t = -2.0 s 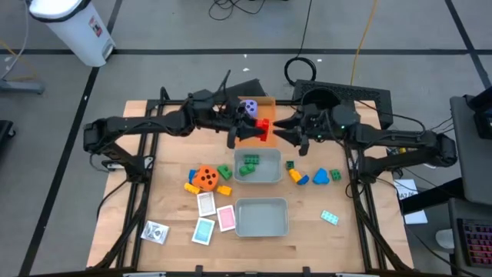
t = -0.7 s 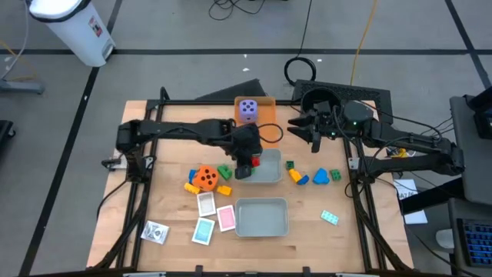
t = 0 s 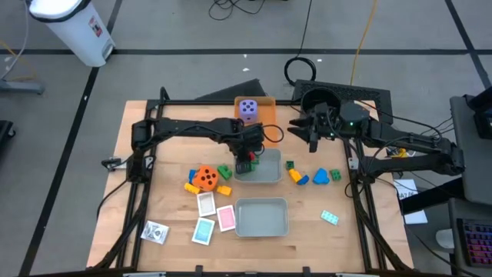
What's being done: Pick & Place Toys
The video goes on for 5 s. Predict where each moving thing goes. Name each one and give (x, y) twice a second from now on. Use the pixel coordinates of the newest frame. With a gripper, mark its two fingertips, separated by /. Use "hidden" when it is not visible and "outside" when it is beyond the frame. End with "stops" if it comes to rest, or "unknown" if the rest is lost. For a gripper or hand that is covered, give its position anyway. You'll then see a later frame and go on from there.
robot's left gripper: (248, 155)/(249, 161) (248, 155)/(249, 161) (247, 156)/(248, 164) (247, 154)/(248, 165) (266, 130)/(268, 141) (247, 103)/(249, 112) (247, 129)/(249, 136) (249, 126)/(251, 132) (249, 129)/(251, 135) stops
robot's right gripper: (287, 128)/(289, 123) (286, 129)/(288, 123) (284, 130)/(286, 124) (284, 133)/(286, 128) (286, 134)/(288, 128) (298, 136)/(300, 130) (313, 168)/(315, 161) (324, 182)/(324, 174) (324, 184)/(323, 176) (323, 177)/(321, 169) (315, 178)/(313, 170)

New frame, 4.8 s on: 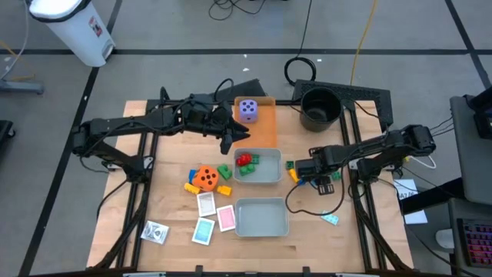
large blue toy block: (321, 177) (321, 177) (321, 177) (321, 177) hidden hidden (310, 168) stops
robot's right gripper: (320, 177)/(318, 170) (314, 173)/(313, 165) (325, 177)/(324, 169) (326, 184)/(325, 176) (313, 177)/(314, 170) (314, 169)/(318, 163) (315, 173)/(322, 167) (310, 177)/(319, 170) (308, 175)/(316, 169) (311, 172)/(316, 168) (310, 172)/(315, 169)

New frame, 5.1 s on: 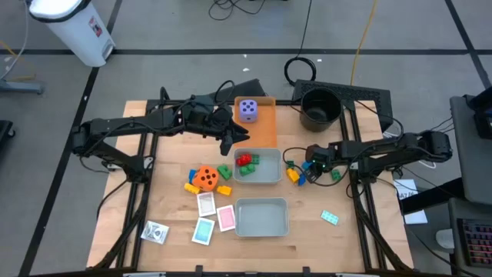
large blue toy block: (309, 167) (296, 159) (283, 158) (280, 165) (280, 170) (280, 171) (281, 171) (281, 171) (281, 170) (281, 170) (278, 156)
robot's left gripper: (249, 132)/(250, 137) (248, 134)/(249, 139) (254, 140)/(253, 150) (269, 148)/(265, 164) (280, 158)/(274, 172) (283, 165)/(275, 180) (286, 158)/(280, 175) (289, 166)/(281, 182) (287, 172)/(283, 181) (285, 171)/(282, 178) (277, 149)/(274, 156)
robot's right gripper: (310, 172)/(314, 169) (293, 166)/(295, 164) (282, 165)/(281, 164) (284, 175)/(280, 175) (285, 181)/(281, 181) (287, 181)/(283, 182) (286, 180)/(283, 181) (287, 181)/(283, 182) (288, 182)/(284, 183) (287, 179)/(282, 180) (289, 167)/(282, 169)

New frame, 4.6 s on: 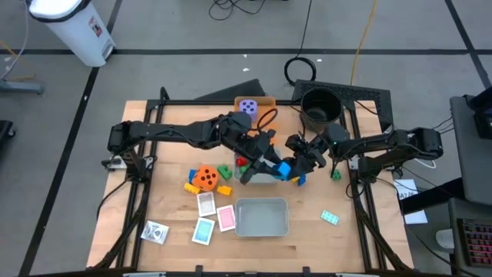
large blue toy block: (281, 170) (277, 153) (273, 135) (269, 118) (269, 116) (271, 118) (272, 120) (271, 121) (269, 127) (267, 140) (264, 154)
robot's left gripper: (285, 168)/(281, 175) (274, 142)/(271, 149) (269, 121)/(267, 127) (270, 115)/(270, 120) (270, 116)/(270, 121) (274, 120)/(274, 125) (275, 121)/(275, 126) (274, 114)/(274, 123) (251, 93)/(249, 102) (229, 95)/(228, 104) (227, 100)/(227, 109)
robot's right gripper: (287, 178)/(282, 179) (287, 162)/(280, 163) (279, 128)/(275, 123) (275, 130)/(272, 123) (271, 122)/(270, 116) (272, 120)/(272, 113) (272, 119)/(272, 114) (273, 120)/(272, 115) (264, 131)/(264, 125) (258, 146)/(259, 140) (265, 159)/(266, 153)

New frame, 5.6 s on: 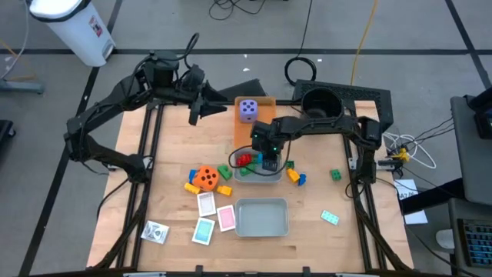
robot's left gripper: (227, 99)/(227, 109) (227, 99)/(227, 109) (227, 99)/(227, 109) (227, 101)/(226, 111) (226, 101)/(226, 110) (231, 125)/(232, 135) (239, 152)/(242, 161) (242, 150)/(245, 160) (242, 149)/(246, 159) (241, 146)/(245, 156) (241, 145)/(245, 154)
robot's right gripper: (265, 161)/(266, 155) (268, 161)/(269, 155) (267, 160)/(268, 154) (267, 161)/(268, 153) (267, 156)/(268, 148) (267, 149)/(269, 141) (289, 165)/(291, 157) (292, 166)/(293, 157) (290, 163)/(292, 155) (290, 167)/(291, 159) (289, 169)/(291, 159)

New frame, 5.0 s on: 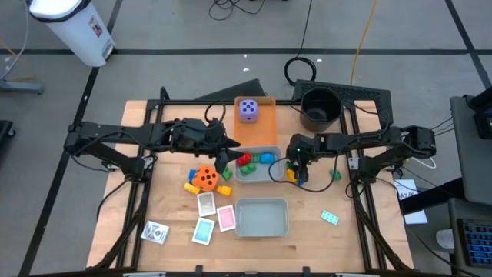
small green toy block: (290, 165) (290, 165) (290, 165) (291, 165) (291, 165) (290, 163) (285, 149) (272, 137) (270, 134) stops
robot's left gripper: (241, 145)/(245, 154) (241, 144)/(245, 154) (241, 144)/(245, 153) (241, 144)/(245, 153) (241, 144)/(245, 153) (241, 144)/(245, 153) (242, 145)/(245, 155) (258, 139)/(259, 153) (265, 130)/(267, 146) (265, 125)/(268, 140) (273, 125)/(277, 141)
robot's right gripper: (289, 169)/(291, 159) (291, 168)/(293, 156) (290, 167)/(292, 155) (289, 170)/(290, 159) (287, 168)/(287, 159) (286, 165)/(287, 159) (283, 151)/(284, 145) (270, 139)/(269, 137) (268, 130)/(264, 131) (270, 131)/(266, 132) (273, 130)/(268, 130)

